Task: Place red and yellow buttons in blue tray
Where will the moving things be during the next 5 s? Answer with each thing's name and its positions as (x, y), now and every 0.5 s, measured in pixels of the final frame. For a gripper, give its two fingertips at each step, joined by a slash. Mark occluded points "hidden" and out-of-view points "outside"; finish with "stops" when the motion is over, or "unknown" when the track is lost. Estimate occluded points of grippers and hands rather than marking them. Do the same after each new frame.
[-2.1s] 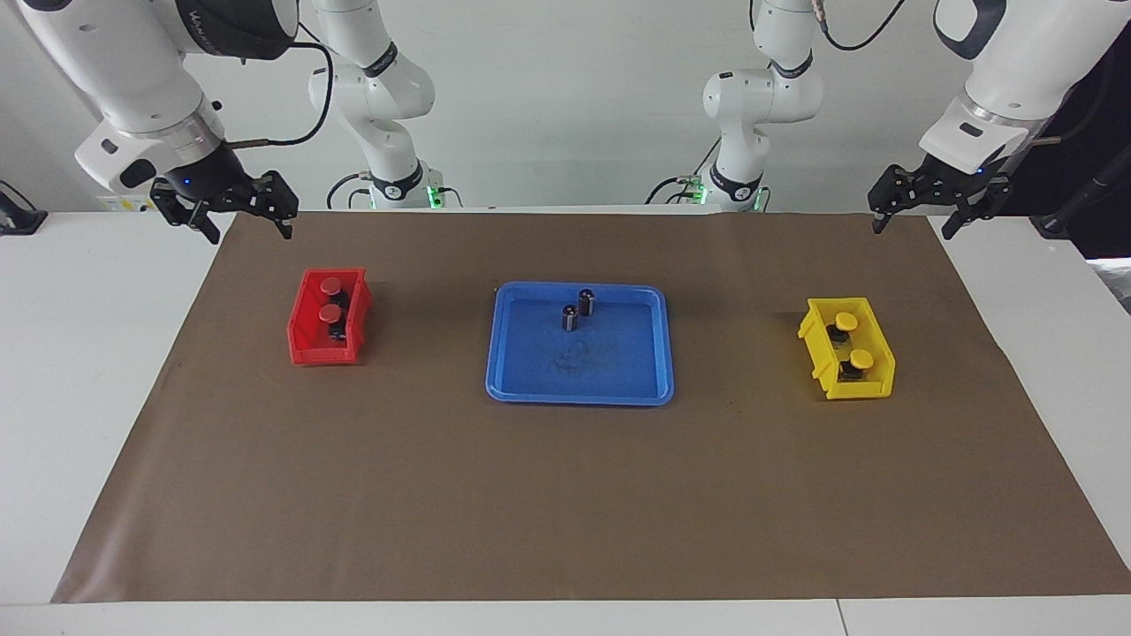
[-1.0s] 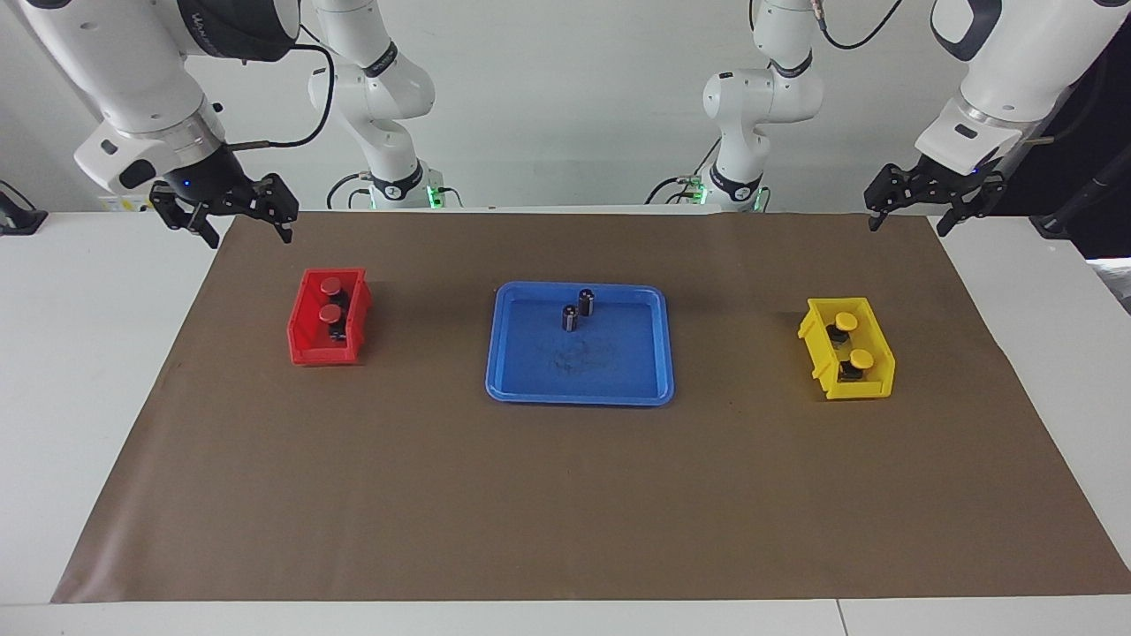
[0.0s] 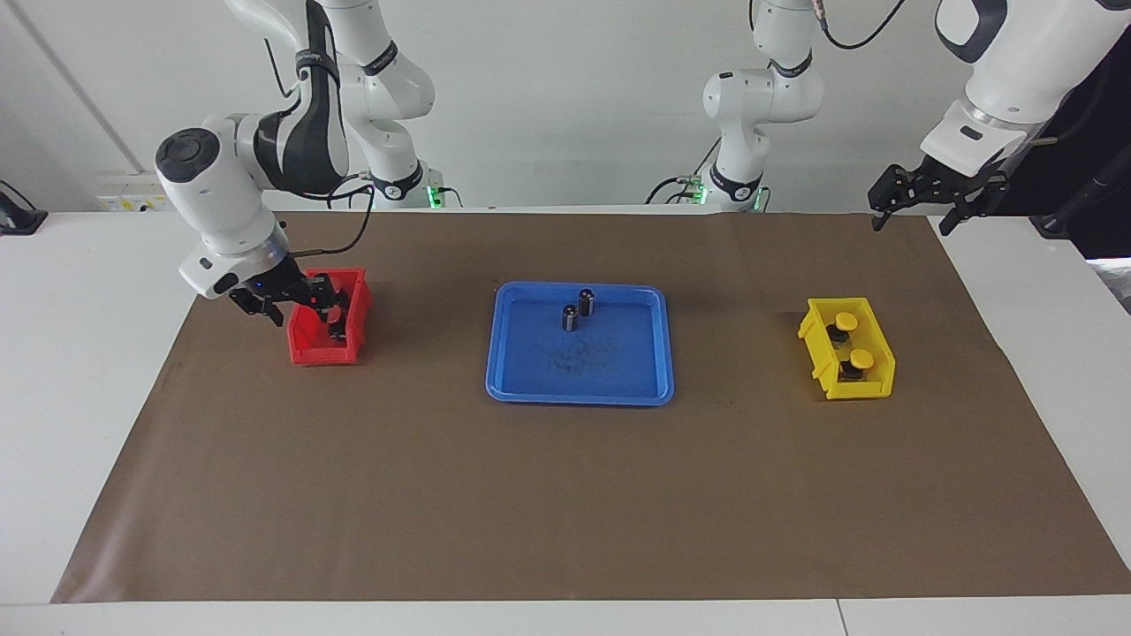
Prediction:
red push button: (334, 322) (334, 322) (334, 322) (334, 322) (334, 322) (354, 320) (392, 317) (430, 314) (524, 332) (567, 342) (563, 349)
robot's left gripper: (881, 226)/(944, 230) (878, 225)/(940, 229) (875, 226)/(936, 230) (875, 227)/(936, 231) (876, 228)/(938, 232) (877, 228)/(938, 232) (878, 229)/(939, 232) (878, 230)/(939, 234) (877, 257)/(937, 259) (855, 309)/(910, 311) (850, 354)/(892, 356)
robot's right gripper: (281, 322)/(323, 319) (300, 327)/(336, 324) (308, 324)/(342, 322) (311, 322)/(343, 319) (313, 322)/(341, 320) (318, 323)/(339, 321) (294, 308)/(317, 304) (345, 303)/(371, 300) (512, 333)/(536, 333) (559, 344)/(581, 344) (551, 348)/(572, 348)

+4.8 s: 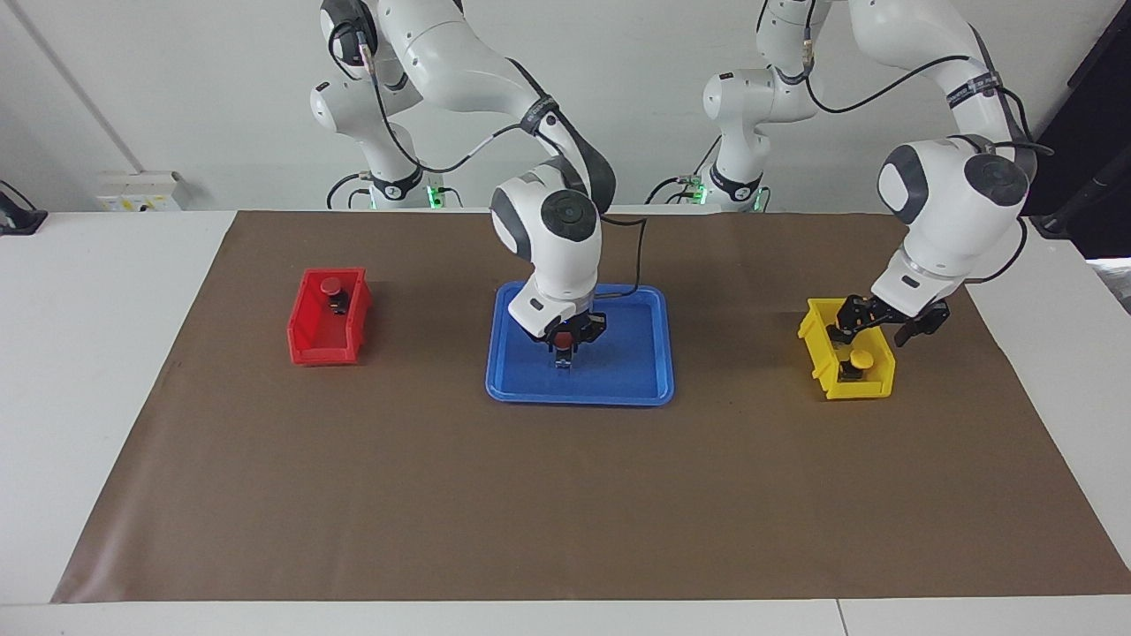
red push button: (334, 295) (334, 295) (334, 295) (334, 295) (334, 295) (334, 295) (334, 295) (334, 295) (334, 295) (322, 290) (391, 301)
yellow push button: (855, 366) (855, 366) (855, 366) (855, 366) (853, 359) (825, 330) (663, 340) (614, 350) stops
robot's left gripper: (849, 340)/(899, 342) (860, 360)/(891, 361) (856, 361)/(886, 361) (849, 361)/(878, 361) (857, 362)/(879, 362) (795, 319)/(819, 317) (619, 335)/(641, 332) (605, 350)/(626, 347) (599, 350)/(624, 347) (604, 333)/(653, 326) (724, 297)/(779, 292)
robot's right gripper: (552, 349)/(573, 349) (545, 347)/(576, 347) (422, 326)/(460, 326) (301, 283)/(335, 279) (307, 292)/(339, 288) (314, 298)/(346, 293) (316, 297)/(348, 293) (320, 296)/(349, 292) (323, 295)/(346, 292) (316, 291)/(336, 287) (349, 298)/(374, 294)

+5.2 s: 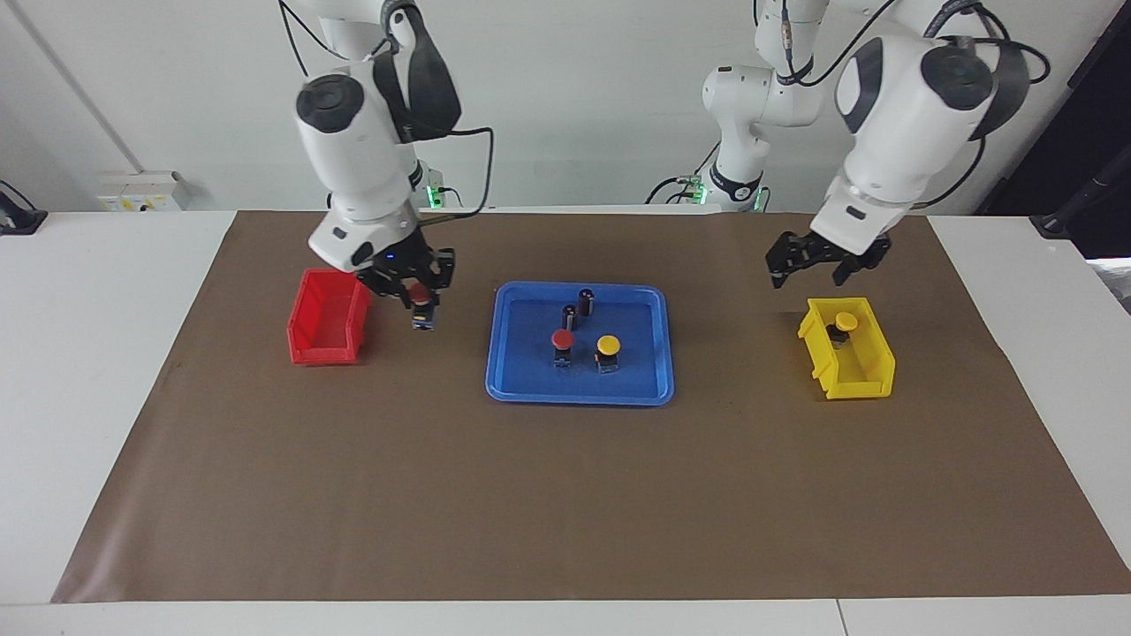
red push button: (421, 306) (521, 336) (518, 346) stops
yellow push button: (841, 329) (841, 329) (841, 329) (841, 329) (841, 329) (843, 329) (843, 329) (825, 327) (773, 323) (650, 345) (640, 355)
robot's left gripper: (780, 284)/(836, 281) (897, 250)/(956, 253) (892, 265)/(950, 268) (860, 332)/(900, 332) (846, 340)/(877, 340) (839, 333)/(869, 332) (836, 331)/(864, 331) (844, 331)/(863, 331) (770, 321)/(791, 319) (643, 348)/(663, 344) (633, 359)/(652, 355)
robot's right gripper: (413, 305)/(438, 302) (512, 339)/(534, 338) (507, 348)/(528, 347) (512, 349)/(534, 347) (482, 341)/(531, 337) (370, 295)/(430, 298) (233, 232)/(298, 234) (195, 237)/(259, 237) (202, 236)/(267, 235) (212, 237)/(276, 235) (212, 237)/(276, 235)

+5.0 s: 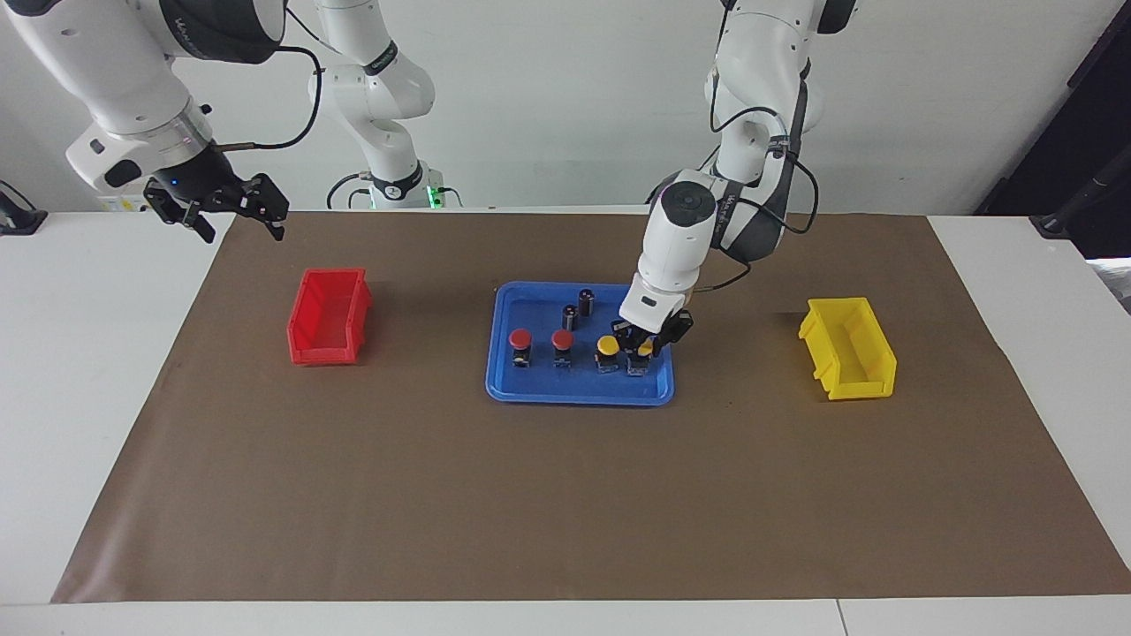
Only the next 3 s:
robot's left gripper: (633, 359)/(652, 355) (636, 359)/(655, 355) (635, 359)/(659, 355) (640, 353)/(682, 344) (738, 299)/(792, 296) (834, 250)/(890, 248) unknown

